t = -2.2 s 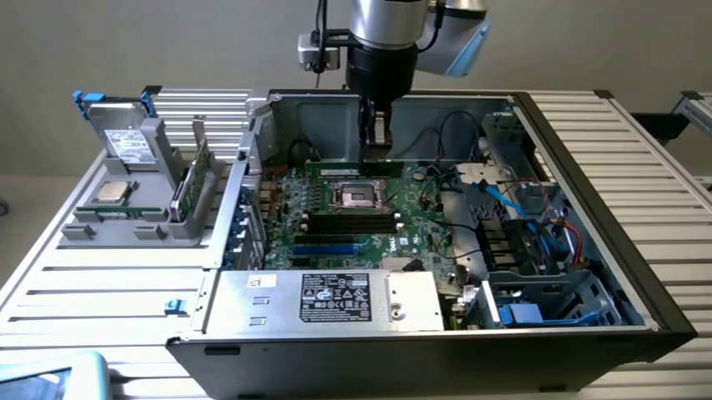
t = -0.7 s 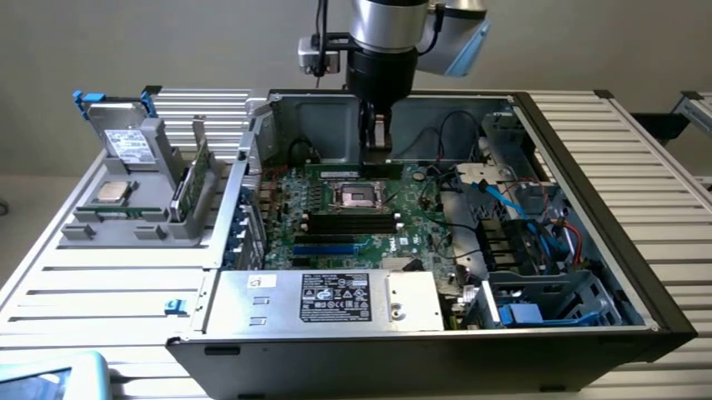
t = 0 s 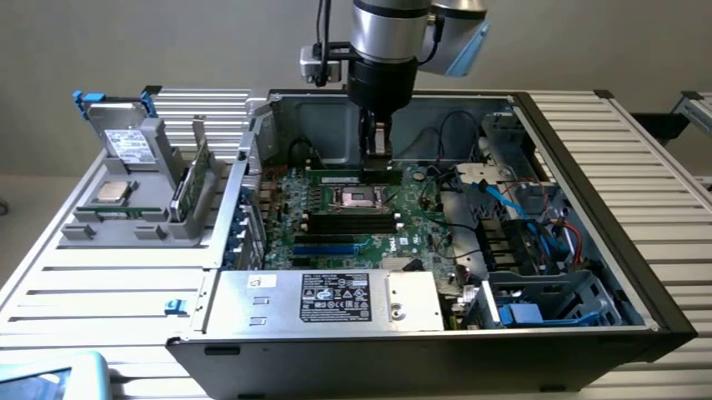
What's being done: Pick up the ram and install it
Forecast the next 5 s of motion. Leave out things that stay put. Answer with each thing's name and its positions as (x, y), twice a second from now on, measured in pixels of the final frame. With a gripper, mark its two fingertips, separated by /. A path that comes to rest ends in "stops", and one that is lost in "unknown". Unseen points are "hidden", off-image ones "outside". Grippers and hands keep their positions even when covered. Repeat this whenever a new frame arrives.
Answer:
green RAM stick: (355, 178) (355, 180) (355, 183) (355, 187) (355, 191) (355, 193) (355, 197) (355, 201) (355, 206) stops
gripper: (367, 175)/(367, 178) (367, 178)/(367, 181) (367, 181)/(368, 184) (367, 185)/(368, 188) (367, 190)/(368, 192) (367, 191)/(368, 193) (367, 194)/(367, 197) (367, 199)/(367, 202) (366, 204)/(367, 207) stops

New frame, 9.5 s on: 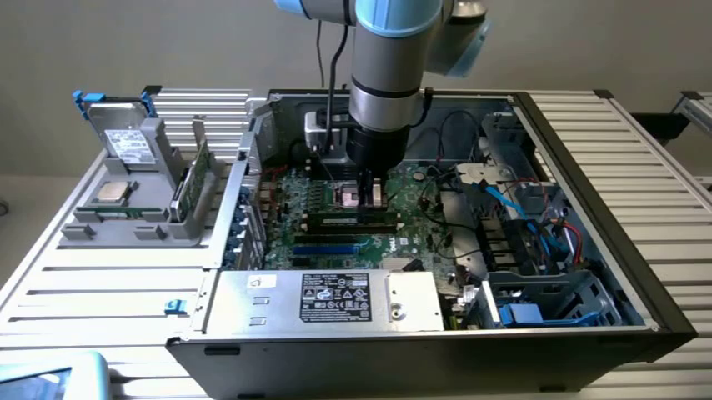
gripper: (364, 216)/(365, 219) (364, 216)/(365, 219) (363, 217)/(364, 220) (363, 218)/(363, 220) (363, 219)/(363, 222) (363, 219)/(363, 222) (364, 217)/(365, 223) (373, 211)/(375, 218) (378, 203)/(380, 210) stops

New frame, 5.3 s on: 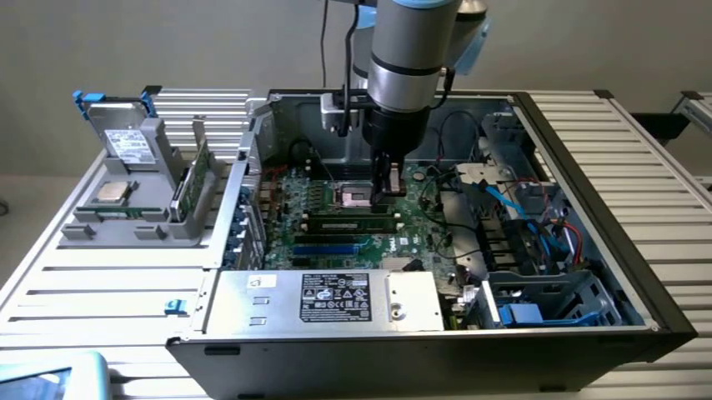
gripper: (377, 203)/(379, 210) (378, 206)/(378, 206) (377, 208)/(377, 209) (378, 210)/(379, 210) (379, 211)/(379, 211) (378, 212)/(378, 212) (378, 213)/(378, 213) stops

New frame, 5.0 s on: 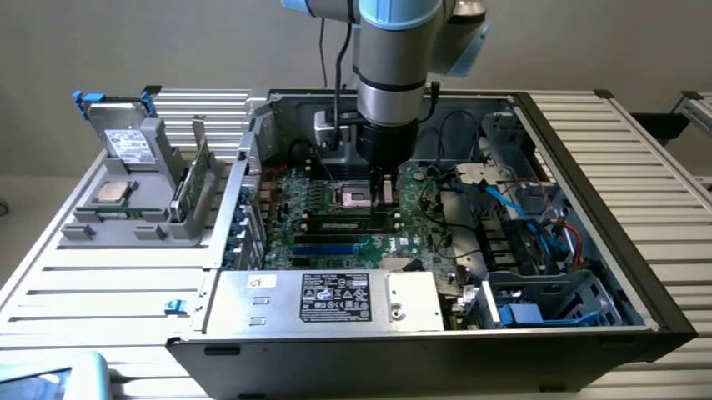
gripper: (378, 218)/(378, 218) (375, 214)/(375, 214) (363, 213)/(363, 214) (351, 214)/(351, 214) (347, 216)/(347, 217) (346, 217)/(346, 218) (346, 218)/(346, 219) (347, 219)/(347, 219) (347, 219)/(347, 219) (349, 210)/(349, 211) (356, 207)/(356, 207)

